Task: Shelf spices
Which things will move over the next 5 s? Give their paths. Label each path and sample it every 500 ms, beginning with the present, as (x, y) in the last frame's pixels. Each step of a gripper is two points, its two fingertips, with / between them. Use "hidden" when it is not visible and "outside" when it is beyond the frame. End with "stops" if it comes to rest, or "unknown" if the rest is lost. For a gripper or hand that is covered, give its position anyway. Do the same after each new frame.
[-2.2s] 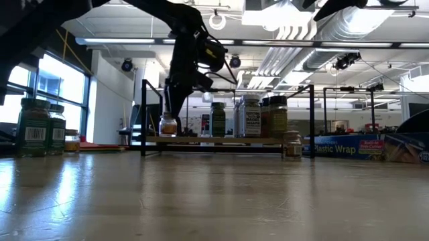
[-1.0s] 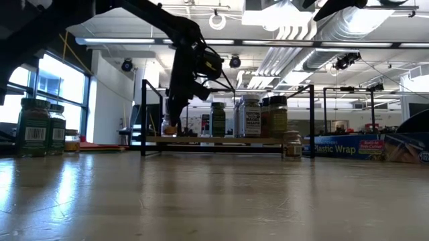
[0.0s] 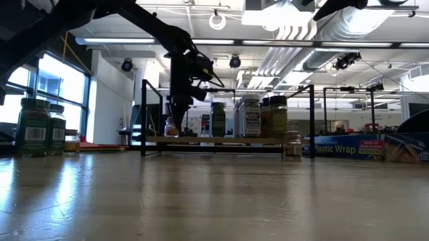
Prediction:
small glass saffron jar: hidden hidden hidden hidden hidden (392, 115) (243, 147) (216, 148) (205, 148) stops
robot's left gripper: (176, 125)/(178, 128) (194, 94)/(199, 95) (205, 43)/(212, 38) (200, 35)/(208, 30) (186, 33)/(193, 29) (164, 2)/outside outside outside outside (198, 61)/(224, 51) (199, 117)/(220, 121)
robot's right gripper: (302, 7)/(313, 20) (362, 10)/(356, 31) outside outside outside (406, 96)/(399, 103) (246, 103)/(246, 103) (258, 59)/(258, 59) (344, 42)/(344, 42) (357, 38)/(357, 38) (385, 21)/(385, 21)

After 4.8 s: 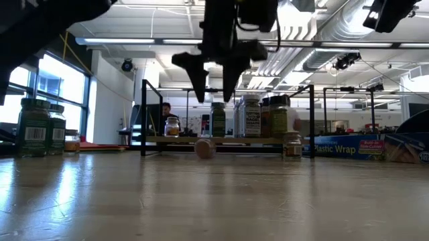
small glass saffron jar: (205, 148) (207, 148) (210, 148) (223, 149) (221, 148) (220, 143) (202, 132) (167, 138) (168, 142) stops
robot's left gripper: (200, 103)/(224, 103) (195, 129)/(214, 134) (194, 150)/(216, 155) (205, 153)/(227, 158) (210, 153)/(228, 156) (205, 152)/(218, 157) (189, 118)/(202, 113) (134, 134)/(144, 126) (136, 139)/(150, 127) (146, 109)/(147, 96) (162, 122)/(168, 118)
robot's right gripper: (379, 32)/(379, 32) (387, 15)/(387, 15) (386, 15)/(386, 15) (386, 15)/(386, 15) (386, 15)/(386, 15) (385, 14)/(384, 14) (377, 13)/(377, 13) (372, 11)/(372, 11) (357, 11)/(357, 11) stops

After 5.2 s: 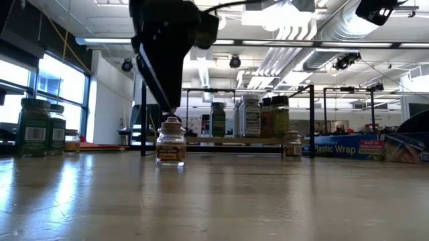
small glass saffron jar: (171, 145) (171, 145) (163, 144) (156, 144) (158, 144) (160, 144) (160, 144) (145, 144) (130, 144) (124, 144) (124, 144)
robot's left gripper: (168, 112)/(174, 108) (174, 131)/(181, 129) (181, 140)/(187, 139) (182, 120)/(183, 120) (128, 122)/(123, 120) (159, 143)/(164, 145) (169, 144)/(175, 145) (171, 132)/(174, 131) (152, 90)/(152, 88) (109, 104)/(104, 98) (129, 134)/(129, 134)

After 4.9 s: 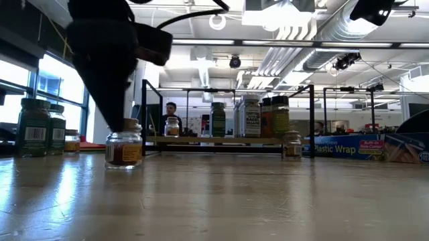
small glass saffron jar: (124, 144) (123, 144) (132, 132) (165, 98) (173, 104) (174, 115) (182, 115) (174, 122) (170, 125) stops
robot's left gripper: (118, 133)/(117, 133) (135, 138)/(131, 138) (130, 143)/(128, 142) (185, 78)/(192, 74) (172, 108)/(180, 107) (174, 113)/(183, 114) (183, 115)/(189, 116) (179, 119)/(177, 120) (175, 120)/(172, 123) (174, 120)/(171, 123) (175, 116)/(172, 120)

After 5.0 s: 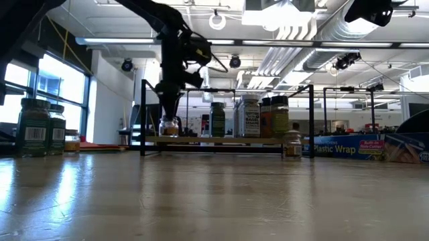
small glass saffron jar: (292, 145) (292, 145) (292, 145) (292, 145) (293, 145) (294, 145) (295, 145) (294, 145) (292, 145) (289, 145) (274, 145)
robot's left gripper: (175, 116)/(172, 120) (190, 77)/(195, 77) (190, 29)/(198, 22) (189, 25)/(197, 18) stops
robot's right gripper: (346, 21)/(346, 21) (349, 41)/(348, 47) (301, 104)/(301, 104) (289, 123)/(289, 121) (290, 130)/(290, 127) (289, 134)/(290, 130) (281, 124)/(281, 120) (300, 128)/(296, 122) (295, 131)/(292, 126) (295, 136)/(292, 131) (302, 139)/(295, 136)

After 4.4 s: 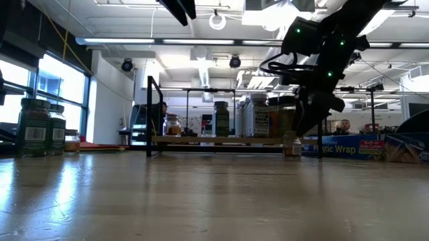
small glass saffron jar: (292, 145) (277, 145) (262, 145) (251, 145) (245, 145) (240, 145) stops
robot's left gripper: (187, 26)/(194, 20) (187, 26)/(194, 20) (175, 17)/(180, 9) outside (159, 2)/outside (148, 77)/(151, 66) (147, 113)/(148, 112) (151, 116)/(152, 115) (151, 105)/(151, 104) (188, 62)/(184, 58) (244, 104)/(235, 98)
robot's right gripper: (297, 136)/(293, 132) (299, 139)/(293, 135) (297, 129)/(287, 128) (232, 111)/(221, 106) (294, 29)/(289, 35) (343, 0)/(345, 10) (336, 8)/(338, 16) (330, 16)/(332, 22) (328, 16)/(330, 22) (329, 16)/(330, 22) (336, 14)/(334, 22)

